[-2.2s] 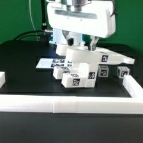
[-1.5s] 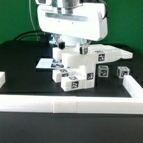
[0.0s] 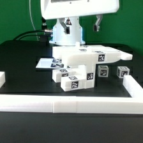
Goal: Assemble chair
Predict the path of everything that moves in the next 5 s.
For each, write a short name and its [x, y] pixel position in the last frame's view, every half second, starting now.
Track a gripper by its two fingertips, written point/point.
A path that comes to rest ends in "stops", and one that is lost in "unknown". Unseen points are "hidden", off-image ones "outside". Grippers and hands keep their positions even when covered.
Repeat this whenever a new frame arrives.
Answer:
white chair assembly: [87, 64] [87, 64] [87, 64] [87, 64] [88, 65] [91, 67] [94, 69] [99, 72] [107, 73] [114, 75] [119, 76]
gripper: [70, 34]/[93, 31] [68, 35]/[89, 32] [63, 42]/[83, 38] [61, 48]/[80, 45] [61, 52]/[81, 50] [64, 56]/[84, 53] [63, 56]/[84, 53] [67, 63]/[89, 60] [68, 65]/[91, 62] [77, 52]/[99, 49] [86, 50]/[107, 47]

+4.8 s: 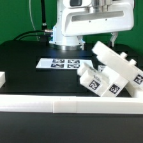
white chair assembly: [118, 76] [119, 76] [120, 76] [120, 76] [120, 76] [116, 75] [109, 72] [107, 72] [106, 72] stops
gripper: [86, 50]/[108, 47] [82, 46]/[104, 43] [76, 43]/[99, 40] [79, 40]/[105, 36] [80, 47]/[105, 44] [72, 49]/[97, 46] [60, 53]/[84, 50] [54, 55]/[78, 52] [68, 39]/[91, 37] [95, 44]/[118, 42] [106, 47]/[129, 45]

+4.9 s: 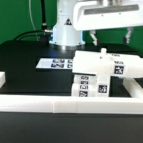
gripper: [101, 45]/[124, 44] [113, 54]/[134, 53] [110, 61]/[131, 60] [112, 65]/[132, 65] [112, 68]/[133, 67] [114, 68]/[134, 67] [116, 68]/[137, 67] [115, 68]/[136, 67] [115, 71]/[135, 71] [114, 73]/[130, 72] [117, 73]/[126, 73]

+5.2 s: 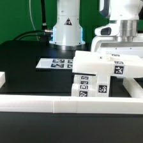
white cube nut with tags: [122, 72] [119, 44] [116, 38] [112, 34] [111, 38] [110, 43] [107, 45] [106, 48] [107, 50] [106, 51] [105, 52]
gripper: [117, 72]/[126, 72] [114, 45]/[124, 44] [112, 44]/[122, 43] [106, 35]/[116, 34] [102, 39]/[113, 38] [103, 43]/[114, 42] [97, 48]/[108, 47] [98, 49]/[109, 49] [99, 50]/[111, 49] [99, 53]/[111, 52] [98, 53]/[109, 52]

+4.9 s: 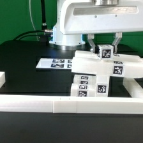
white chair assembly: [105, 72] [104, 72] [103, 73] [102, 73] [102, 73] [102, 73] [102, 73] [102, 73] [102, 73] [102, 73] [103, 73]
white cube nut with tags: [105, 52] [104, 52] [101, 53] [100, 53] [100, 53] [100, 53] [100, 53] [100, 53] [101, 53] stops
gripper: [98, 53]/[110, 52] [96, 53]/[108, 52] [95, 53]/[108, 53] [96, 54]/[107, 54] [97, 53]/[107, 53] [90, 53]/[116, 52] [87, 51]/[116, 50] [88, 52]/[112, 51] [94, 51]/[105, 51] [94, 51]/[106, 51] [94, 51]/[106, 51]

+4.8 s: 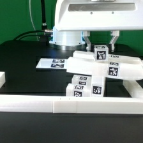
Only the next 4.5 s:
white chair assembly: [102, 73] [104, 73] [105, 74] stops
gripper: [94, 51]/[106, 51] [94, 51]/[106, 51] [96, 51]/[106, 51] [91, 52]/[119, 51] [91, 52]/[120, 51] [89, 51]/[117, 50] [90, 52]/[118, 50] [90, 52]/[112, 48] [91, 52]/[106, 48] [94, 51]/[102, 49]

